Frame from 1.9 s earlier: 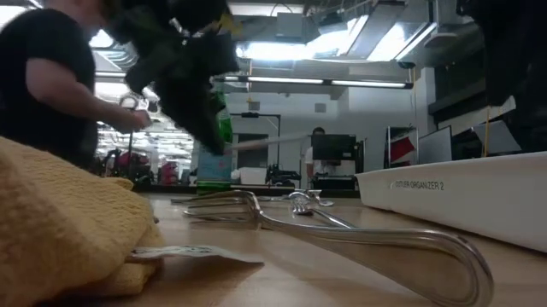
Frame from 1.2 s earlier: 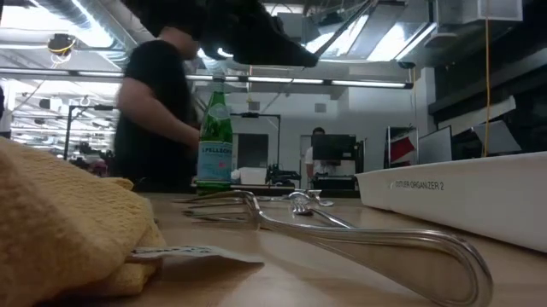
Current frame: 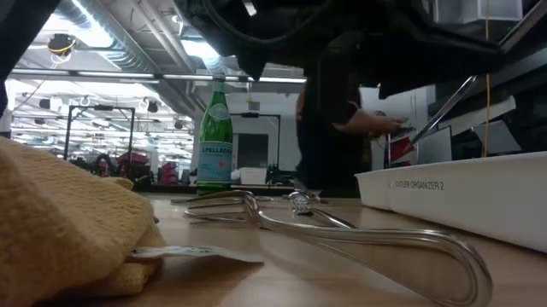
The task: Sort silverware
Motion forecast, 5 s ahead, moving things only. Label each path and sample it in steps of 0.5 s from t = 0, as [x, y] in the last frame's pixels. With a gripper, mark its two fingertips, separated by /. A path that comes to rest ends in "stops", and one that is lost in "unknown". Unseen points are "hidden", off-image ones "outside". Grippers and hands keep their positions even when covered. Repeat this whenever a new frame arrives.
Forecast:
long silver spoon: [475, 77] [470, 98] [476, 143] [481, 126] [485, 140] hidden hidden hidden hidden hidden hidden
robot's left gripper: [503, 51]/[501, 56] [466, 102]/[462, 109] [473, 140]/[467, 149] [484, 116]/[479, 126] [477, 140]/[471, 150] [476, 126]/[465, 148] [360, 88]/[349, 90] [149, 105]/[143, 94] [61, 123]/[48, 113] [25, 185]/outside [9, 186]/outside
robot's right gripper: outside outside outside outside outside outside outside [357, 5]/[365, 10] [349, 10]/[353, 15] [340, 4]/[344, 10] [340, 3]/[344, 10]

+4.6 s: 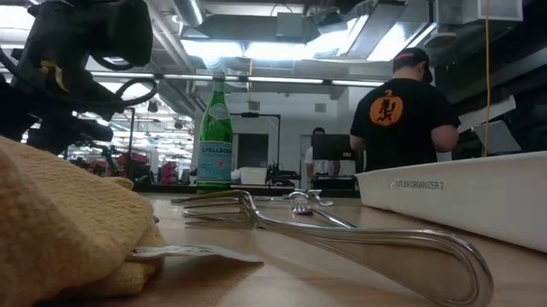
silver fork: hidden hidden hidden hidden hidden hidden hidden [277, 101] [280, 94] [286, 82] [291, 71]
robot's left gripper: [27, 185]/outside [15, 186]/outside [12, 186]/outside [43, 186]/[13, 184] [14, 204]/outside [7, 189]/[5, 189] [132, 144]/[131, 144] [280, 84]/[280, 84] [283, 96]/[283, 96] [286, 90]/[286, 91] [295, 74]/[295, 75]
robot's right gripper: [340, 4]/[344, 10] [340, 3]/[344, 10] [340, 3]/[344, 10] [340, 3]/[344, 10] [340, 4]/[344, 10] [340, 4]/[344, 10] [343, 2]/[348, 10] outside/[368, 8] [316, 15]/[328, 25] [299, 31]/[309, 42] [302, 36]/[311, 47]

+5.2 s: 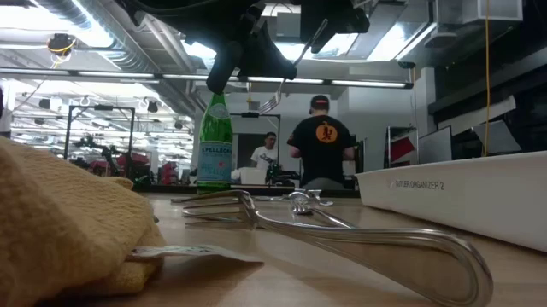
silver fork: [293, 67] [294, 64] [292, 67] [295, 66] [327, 35] [352, 10] [489, 89] hidden hidden hidden hidden
robot's left gripper: [295, 72]/[295, 73] [296, 68]/[296, 68] [296, 68]/[296, 69] [297, 64]/[296, 68] [282, 49]/[285, 55] [266, 70]/[269, 75] [273, 77]/[276, 80] [273, 79]/[277, 80] [272, 79]/[277, 80] [272, 80]/[277, 80] [254, 89]/[259, 87]
robot's right gripper: [306, 38]/[315, 48] [307, 40]/[317, 50] [309, 44]/[314, 49] [320, 49]/[321, 49] [355, 29]/[355, 29] outside outside outside outside outside outside

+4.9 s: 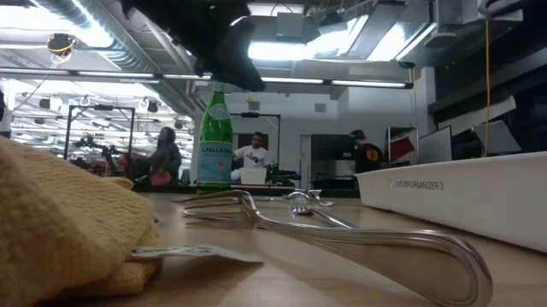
silver fork with rimmed handle: [340, 240] [340, 240] [340, 240] [340, 240] [340, 240] [340, 240] [340, 240] [340, 240] [340, 240] [342, 239] [331, 198]
robot's left gripper: [259, 88]/[264, 88] [238, 91]/[240, 84] [198, 114]/[198, 108] [182, 121]/[179, 116] [144, 97]/[142, 91] [103, 111]/[103, 108] [85, 135]/[84, 133] stops
robot's right gripper: outside outside [404, 76]/[416, 91] [285, 86]/[298, 106] [249, 114]/[262, 136] [245, 117]/[258, 137] [213, 133]/[229, 153] [212, 156]/[228, 168] [234, 170]/[249, 180] [229, 197]/[245, 206] [229, 223]/[243, 228]

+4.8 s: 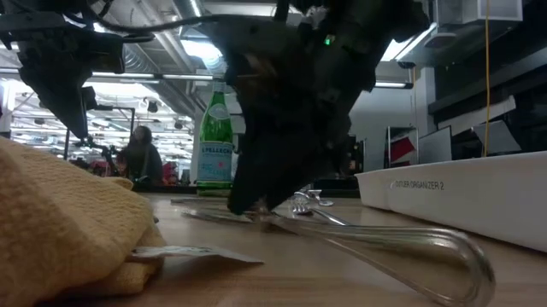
silver fork with rimmed handle: [344, 239] [313, 136] [292, 41] [391, 38] hidden hidden hidden hidden hidden hidden hidden
robot's left gripper: [84, 135]/[83, 133] [85, 135]/[83, 133] [86, 135]/[84, 132] [120, 112]/[118, 108] [145, 98]/[144, 94] [153, 98]/[153, 94] [188, 86]/[189, 82] [231, 79]/[233, 74] [244, 108]/[246, 105] [243, 145]/[247, 143] [232, 183]/[237, 181]
robot's right gripper: [234, 207]/[249, 213] [227, 215]/[229, 216] [253, 75]/[254, 76] [410, 71]/[410, 71] [532, 99]/[532, 99] outside outside outside [528, 137]/[538, 137] [488, 127]/[498, 130] [464, 130]/[474, 133]

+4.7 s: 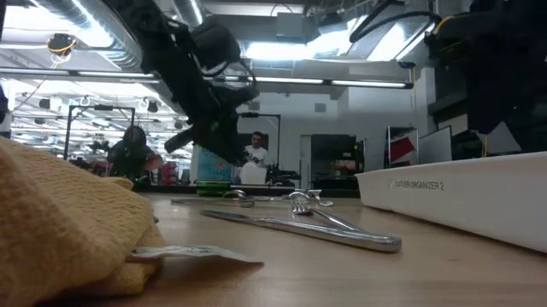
round silver spoon: [250, 198] [250, 198] [250, 198] [250, 198] [250, 198] [253, 193] [257, 187] [282, 141] [332, 74] [368, 36] [396, 13]
robot's left gripper: [238, 163]/[242, 161] [231, 190]/[235, 188] [242, 189]/[247, 186] [239, 196]/[244, 193] [238, 195]/[243, 192] [246, 205]/[249, 203] [250, 187]/[250, 187] [284, 145]/[284, 144] [325, 77]/[325, 76] [369, 49]/[370, 48] [380, 18]/[380, 17]
robot's right gripper: [475, 127]/[485, 131] [460, 131]/[469, 133] [453, 130]/[460, 132] [453, 130]/[459, 131] [451, 130]/[456, 131] [450, 129]/[455, 131] [450, 129]/[455, 131] [448, 129]/[454, 130] [431, 123]/[438, 126] [405, 83]/[412, 94] [377, 27]/[385, 44]

